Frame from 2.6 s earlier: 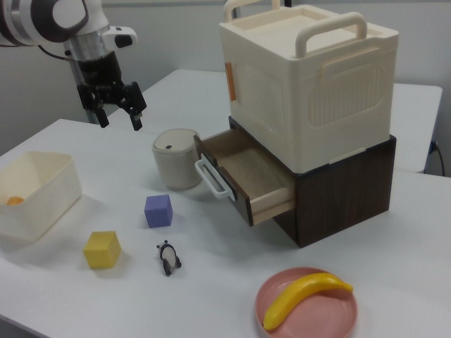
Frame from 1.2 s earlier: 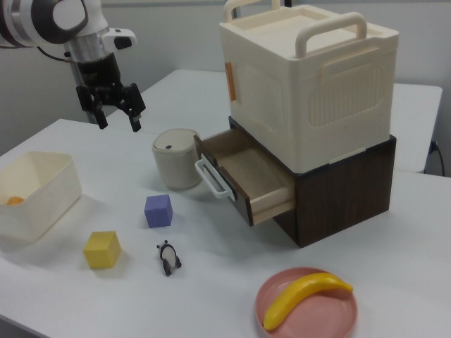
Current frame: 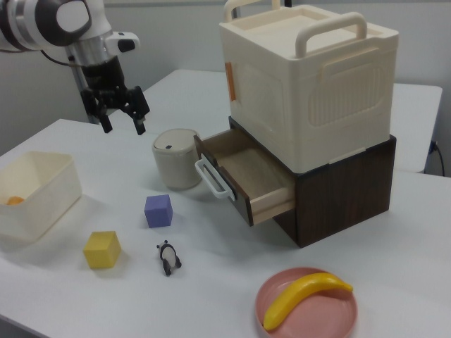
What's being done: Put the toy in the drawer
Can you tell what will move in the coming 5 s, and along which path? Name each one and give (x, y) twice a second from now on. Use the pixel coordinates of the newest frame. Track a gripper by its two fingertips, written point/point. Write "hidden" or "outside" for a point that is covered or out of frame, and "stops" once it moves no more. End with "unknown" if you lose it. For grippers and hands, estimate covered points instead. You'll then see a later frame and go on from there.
black and white panda toy: (168, 258) (168, 258) (168, 258) (168, 258) (168, 258) (168, 258) (168, 258) (168, 258) (168, 258) (168, 256) (159, 233)
gripper: (141, 133)/(111, 132) (150, 182)/(120, 185) (149, 223)/(119, 229) (172, 240)/(142, 245) (190, 248)/(158, 261) (190, 245)/(157, 263) (189, 252)/(156, 271) (178, 246)/(144, 261) (177, 242)/(147, 255) (176, 245)/(147, 257) (170, 252)/(156, 258)

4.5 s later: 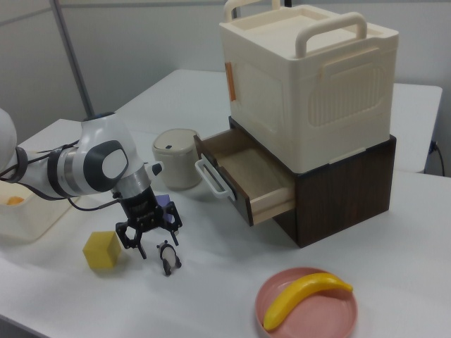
black and white panda toy: (168, 258) (159, 234) (150, 210) (143, 187) (186, 164) (230, 141) (249, 137) (250, 149) (262, 161) (267, 167) (267, 168)
gripper: (176, 244)/(147, 257) (170, 252)/(156, 258) (171, 245)/(157, 249) (150, 180)/(135, 182) (177, 149)/(163, 152) (235, 128)/(221, 132) (256, 124)/(242, 129) (253, 139)/(239, 143) (255, 137)/(231, 144) (239, 143)/(214, 149) (177, 115)/(144, 124)

